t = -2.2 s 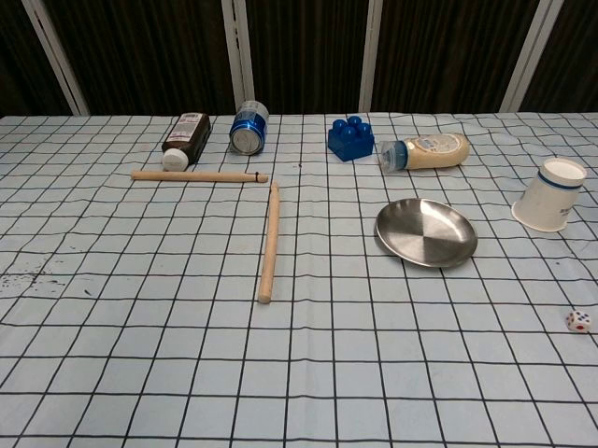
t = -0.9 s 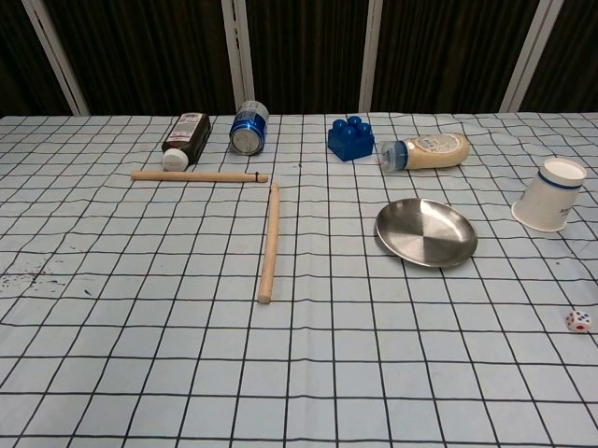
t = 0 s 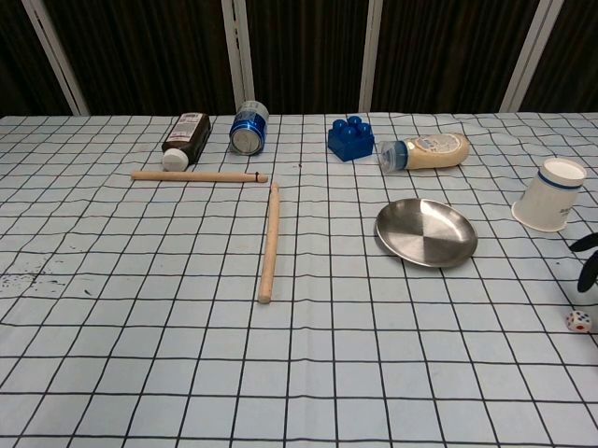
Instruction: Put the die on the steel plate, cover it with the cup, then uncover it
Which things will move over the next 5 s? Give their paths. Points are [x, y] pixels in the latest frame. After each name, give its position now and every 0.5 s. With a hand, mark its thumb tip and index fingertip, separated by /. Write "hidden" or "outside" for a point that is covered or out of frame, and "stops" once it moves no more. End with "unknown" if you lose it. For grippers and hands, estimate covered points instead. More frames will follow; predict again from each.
white die: [578, 321] [578, 321] [578, 321] [579, 321] [580, 322] [581, 323] [582, 323] [581, 318] [574, 303] [534, 250] [461, 205]
robot hand with orange thumb tip: [596, 334]/[581, 289] [588, 338]/[561, 298] [585, 338]/[561, 305] [587, 336]/[568, 311] [582, 334]/[567, 312] [583, 332]/[571, 313] [590, 333]/[578, 313] [588, 328]/[579, 308] [579, 312]/[573, 292] [538, 258]/[534, 238] [463, 211]/[461, 195]

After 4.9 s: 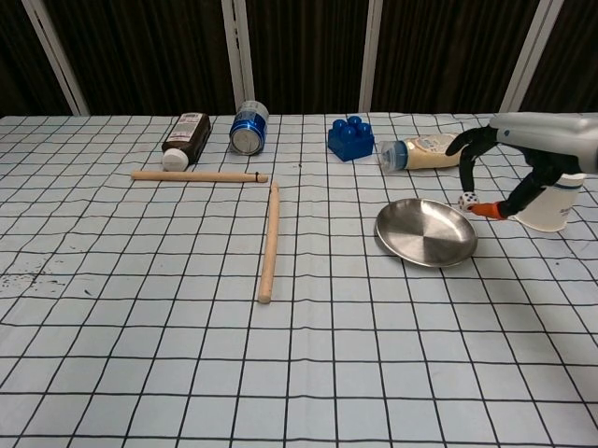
white die: [468, 202] [438, 218] [425, 228] [411, 234] stops
white paper cup with blue stripe: [548, 195] [548, 195] [548, 195] [548, 195] [548, 195] [548, 195] [548, 195] [548, 195] [546, 193] [532, 183] [483, 183]
robot hand with orange thumb tip: [471, 208]/[468, 191] [439, 223]/[437, 208] [434, 235]/[426, 211] [468, 228]/[435, 169] [561, 151]/[528, 80] [582, 170]/[559, 112] [573, 182]/[560, 142] [573, 188]/[568, 160] [566, 185]/[565, 158] [554, 174]/[552, 145] [507, 173]/[504, 141]

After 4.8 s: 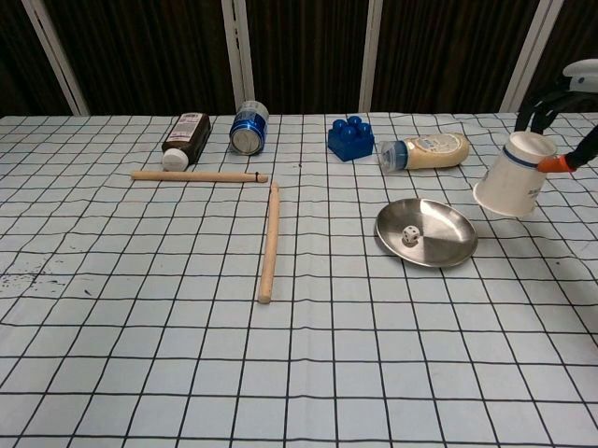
white paper cup with blue stripe: [514, 175] [437, 193] [430, 203] [435, 215] [444, 223] [423, 226] [425, 214] [449, 220] [433, 224] [429, 214] [447, 215]
robot hand with orange thumb tip: [539, 166]/[535, 133] [459, 184]/[456, 152] [449, 194]/[448, 165] [454, 206]/[451, 176] [465, 215]/[460, 183] [443, 219]/[437, 186] [442, 205]/[439, 175] [468, 212]/[463, 181] [451, 217]/[446, 184] [447, 212]/[446, 177] [469, 215]/[466, 178]

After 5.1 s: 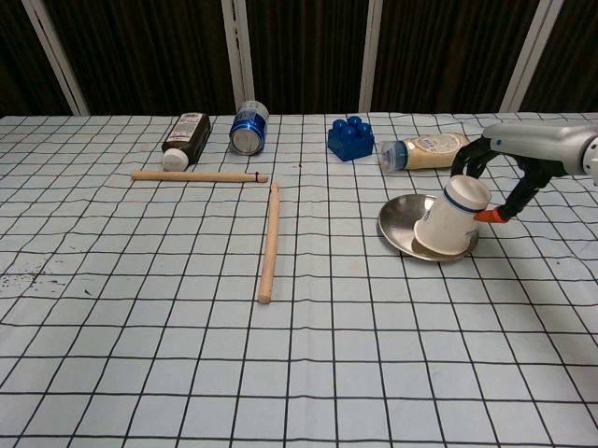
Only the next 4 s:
white paper cup with blue stripe: [451, 216] [420, 231] [426, 209] [474, 176] [505, 162] [526, 186] [534, 191] stops
round steel plate: [428, 228] [434, 248] [426, 243] stops
robot hand with orange thumb tip: [475, 216]/[471, 178] [444, 231]/[437, 190] [448, 209]/[445, 171] [499, 176]/[495, 137] [528, 162]/[527, 124] [547, 186]/[548, 153] [568, 202]/[551, 155] outside outside

